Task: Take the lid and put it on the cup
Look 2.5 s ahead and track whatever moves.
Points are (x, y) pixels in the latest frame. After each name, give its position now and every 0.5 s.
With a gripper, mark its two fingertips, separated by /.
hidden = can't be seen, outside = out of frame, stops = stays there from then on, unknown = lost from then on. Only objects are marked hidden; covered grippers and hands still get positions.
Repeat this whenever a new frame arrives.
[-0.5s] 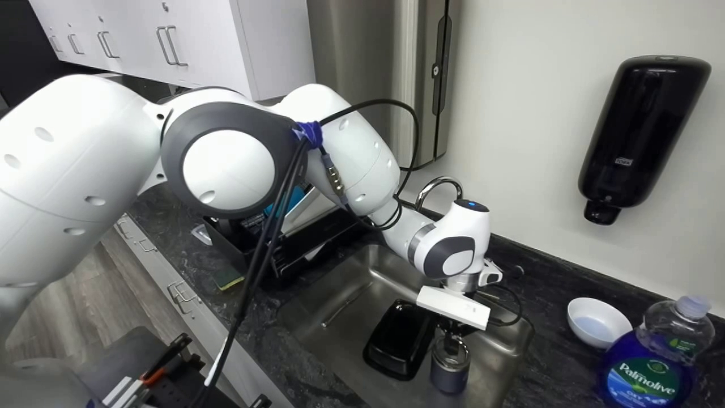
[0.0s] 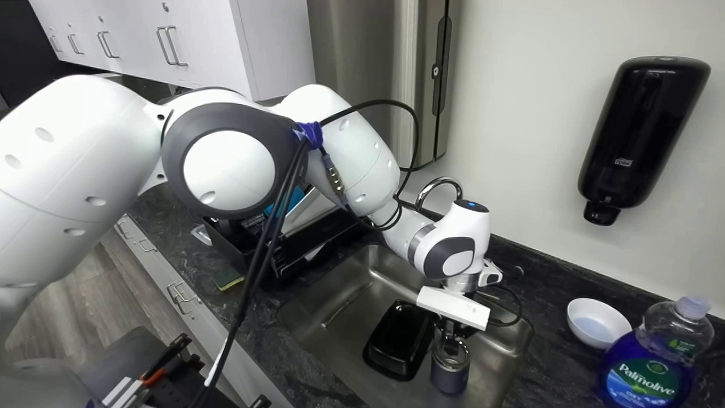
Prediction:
gripper: (454, 344)/(446, 341) (460, 345)/(447, 340) (466, 343)/(438, 332) (479, 334)/(441, 321) (473, 327)/(434, 314) (454, 316)/(416, 304)

